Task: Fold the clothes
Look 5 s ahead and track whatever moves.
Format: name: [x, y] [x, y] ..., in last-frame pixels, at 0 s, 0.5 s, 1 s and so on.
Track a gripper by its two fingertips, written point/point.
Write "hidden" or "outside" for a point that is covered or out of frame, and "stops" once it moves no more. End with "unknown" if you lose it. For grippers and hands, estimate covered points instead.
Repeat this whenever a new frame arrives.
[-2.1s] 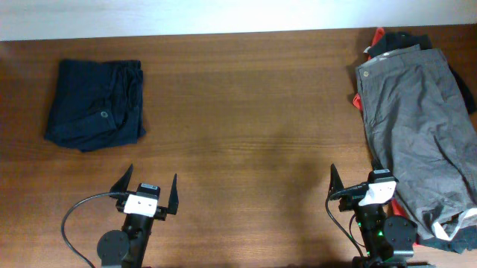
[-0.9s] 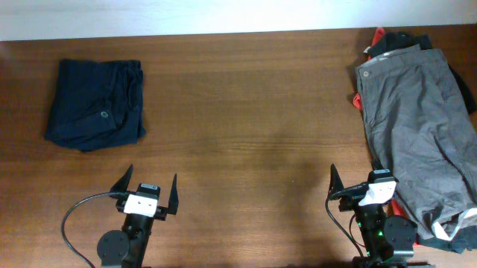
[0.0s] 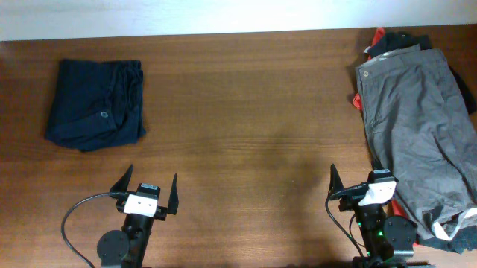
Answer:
grey shorts: [422, 136] [422, 136] [422, 136] [422, 136] [422, 136] [422, 136] [422, 136] [422, 136] [399, 127] [351, 109] [302, 91]
robot's left gripper: [133, 166]/[174, 175] [133, 166]/[174, 175] [137, 165]/[177, 176] [138, 145]/[180, 159] [148, 74]/[184, 83] [183, 83]/[211, 89] [208, 90]/[237, 101] [214, 94]/[243, 106] [211, 93]/[240, 105] [209, 74]/[239, 87] [137, 39]/[178, 48]
robot's right gripper: [333, 165]/[372, 161] [333, 165]/[371, 161] [332, 165]/[370, 161] [348, 134]/[391, 131] [350, 83]/[392, 83] [359, 83]/[392, 89] [433, 69]/[466, 88] [416, 82]/[445, 99] [424, 94]/[424, 94] [465, 47]/[465, 47] [346, 35]/[346, 35]

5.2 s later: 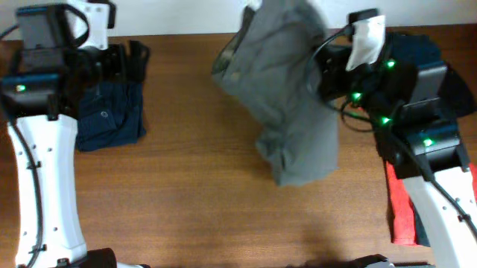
grey shorts: [286, 85] [278, 119] [274, 137] [273, 141] [274, 141] [273, 138] [267, 130] [247, 113] [238, 107] stops
robot's left gripper: [109, 48]/[152, 52] [117, 58]/[156, 62] [171, 50]/[198, 68] [195, 59]/[211, 75] [204, 76]/[218, 90] [226, 75]/[230, 82] [219, 52]/[219, 52] [206, 20]/[206, 20] [202, 21]/[202, 21] [196, 22]/[196, 22] [195, 22]/[195, 22]
robot's right gripper: [316, 49]/[316, 49] [273, 78]/[273, 78] [262, 103]/[262, 103] [258, 106]/[258, 106] [258, 106]/[259, 106] [259, 108]/[259, 108] [259, 105]/[260, 104] [274, 106]/[304, 91] [297, 103]/[323, 101] [301, 105]/[321, 114] [292, 109]/[308, 124]

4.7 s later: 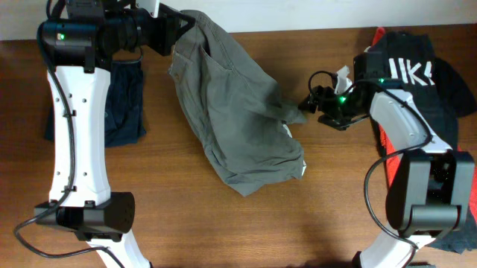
grey shorts: [238, 108] [237, 109] [235, 104] [234, 76] [237, 81] [244, 108] [253, 100] [250, 100] [245, 103] stops
robot's left gripper: [195, 22]/[195, 22] [195, 23]/[195, 23] [187, 23]/[187, 23] outside outside [92, 67]/[92, 67] [161, 12]/[161, 12] [181, 20]/[181, 20] [152, 22]/[185, 28] [132, 33]/[172, 38] [115, 56]/[159, 62]
robot's right gripper: [299, 107]/[317, 119] [286, 109]/[302, 124] [289, 114]/[289, 114] [348, 52]/[349, 52] [406, 41]/[406, 41] outside [408, 61]/[409, 62] [340, 44]/[340, 44] [312, 47]/[341, 50] [331, 49]/[367, 54] [293, 89]/[332, 87]

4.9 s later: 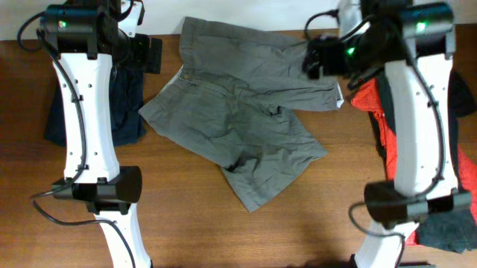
grey shorts: [244, 103] [244, 103] [245, 104] [246, 104] [248, 105] [258, 104] [262, 104] stops
robot's left gripper: [116, 56]/[159, 62] [92, 63]/[134, 66] [120, 82]/[155, 87] [120, 80]/[155, 85] [121, 82]/[155, 87] [121, 89]/[156, 94] [124, 105]/[155, 108] [118, 105]/[152, 105] [130, 125]/[164, 121] [145, 145]/[174, 140] [173, 148]/[190, 148]
robot's right gripper: [300, 72]/[339, 72] [264, 174]/[297, 159] [245, 210]/[263, 187] [241, 204]/[255, 179] [263, 193]/[264, 193] [307, 186]/[307, 186] [302, 164]/[334, 164] [313, 169]/[346, 168] [327, 167]/[360, 174] [318, 187]/[347, 195] [321, 190]/[339, 198]

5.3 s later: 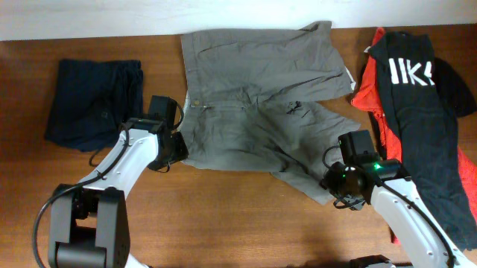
grey shorts: [262, 104] [263, 104] [264, 104] [265, 105] [263, 113] [258, 122] [252, 126] [251, 118] [249, 112] [252, 110] [254, 109]
robot's left gripper: [164, 159]/[178, 154] [165, 160]/[171, 148] [171, 158]/[175, 148] [177, 147]/[177, 147] [170, 152]/[170, 152] [147, 162]/[147, 162] [145, 147]/[145, 147] [142, 105]/[142, 105] [151, 83]/[151, 83] [150, 69]/[162, 51] [152, 67]/[185, 54]
robot's right gripper: [326, 183]/[342, 196] [319, 175]/[333, 199] [308, 179]/[322, 201] [313, 186]/[314, 187] [322, 196]/[322, 197] [336, 217]/[336, 217] [338, 171]/[338, 172] [328, 111]/[328, 111] [317, 91]/[317, 91] [318, 73]/[332, 82] [289, 75]/[321, 73]

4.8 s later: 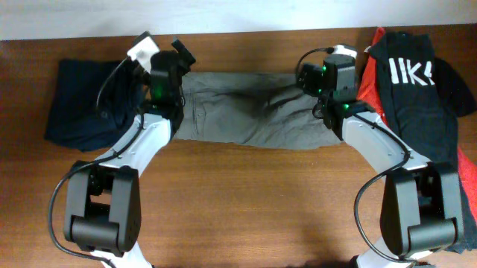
robot's left gripper: [146, 58]/[175, 38] [151, 76]/[185, 66] [99, 68]/[135, 50] [92, 74]/[127, 54] [111, 85]/[143, 67] [119, 98]/[146, 84] [130, 99]/[150, 91] [157, 92]/[159, 91] [165, 103]/[176, 100] [167, 106]/[180, 102] [178, 110]/[178, 110]
robot's right gripper: [305, 67]/[337, 75] [275, 80]/[287, 76] [254, 86]/[254, 86] [253, 81]/[253, 81] [259, 48]/[261, 48] [285, 79]/[285, 79] [314, 109]/[314, 109] [321, 115]/[321, 115] stops

